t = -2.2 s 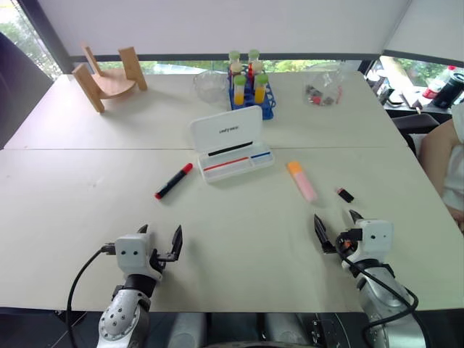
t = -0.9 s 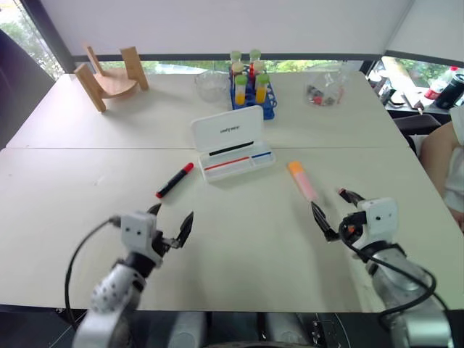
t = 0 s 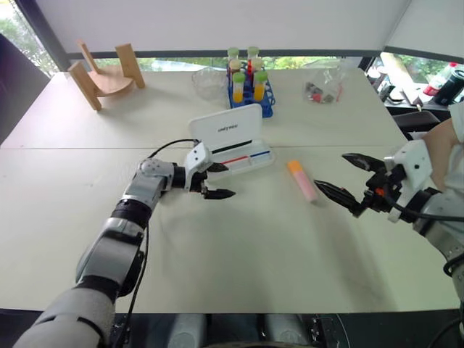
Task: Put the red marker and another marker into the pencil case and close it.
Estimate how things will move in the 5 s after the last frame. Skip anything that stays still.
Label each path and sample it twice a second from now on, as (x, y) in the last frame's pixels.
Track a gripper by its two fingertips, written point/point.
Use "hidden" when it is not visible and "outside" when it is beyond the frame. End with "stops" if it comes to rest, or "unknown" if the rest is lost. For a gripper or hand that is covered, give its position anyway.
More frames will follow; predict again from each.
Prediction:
white translucent pencil case: (231, 143) (238, 160) (239, 175) (240, 178) (239, 178) (240, 177) (240, 176) (240, 177) (235, 178) stops
black marker with red cap: hidden (173, 181) (174, 181) (175, 180) (178, 179) (199, 179) (219, 179) (231, 181) (229, 185) stops
pink highlighter with orange cap: (302, 181) (302, 181) (302, 181) (303, 181) (302, 181) (302, 181) (302, 181) (302, 180) (297, 178) (295, 178) (283, 181)
left gripper: (229, 169)/(236, 193) (229, 189)/(232, 197) (225, 206)/(228, 210) (190, 182)/(201, 195) (161, 165)/(180, 180) (187, 169)/(199, 181) (212, 173)/(218, 183) (230, 170)/(231, 186) (228, 157)/(226, 189) (198, 173)/(204, 203) (173, 189)/(185, 219)
right gripper: (313, 181)/(341, 155) (315, 174)/(345, 150) (314, 175)/(343, 150) (315, 178)/(343, 153) (311, 178)/(337, 153) (308, 174)/(335, 148) (306, 170)/(333, 144) (304, 170)/(332, 145) (298, 176)/(325, 155) (290, 180)/(307, 167) (277, 186)/(285, 175)

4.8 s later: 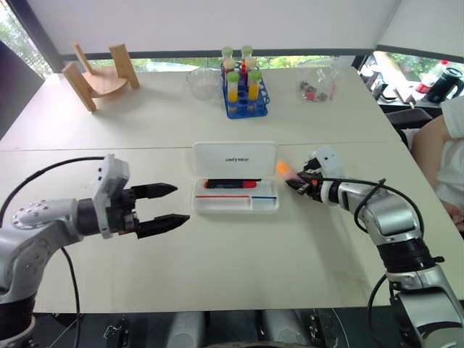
pink highlighter with orange cap: (295, 178) (265, 184) (220, 203) stops
small eraser in black sleeve: hidden hidden hidden hidden hidden (340, 191) (329, 192) (304, 196) (279, 201) (269, 204) (270, 203)
left gripper: (178, 189)/(191, 216) (165, 191)/(177, 223) (165, 189)/(176, 224) (174, 191)/(184, 226) (182, 193)/(192, 229) (185, 192)/(195, 228) (184, 190)/(195, 225) (182, 186)/(193, 220) (179, 182)/(192, 214) (179, 173)/(192, 197) (198, 158)/(204, 172)
right gripper: (286, 181)/(297, 173) (264, 194)/(267, 177) (218, 211)/(222, 196) (260, 194)/(273, 178) (303, 178)/(324, 161) (324, 185)/(336, 176) (320, 192)/(326, 183) (295, 198)/(299, 179) (270, 205)/(273, 175) (266, 202)/(272, 167) (276, 202)/(285, 169)

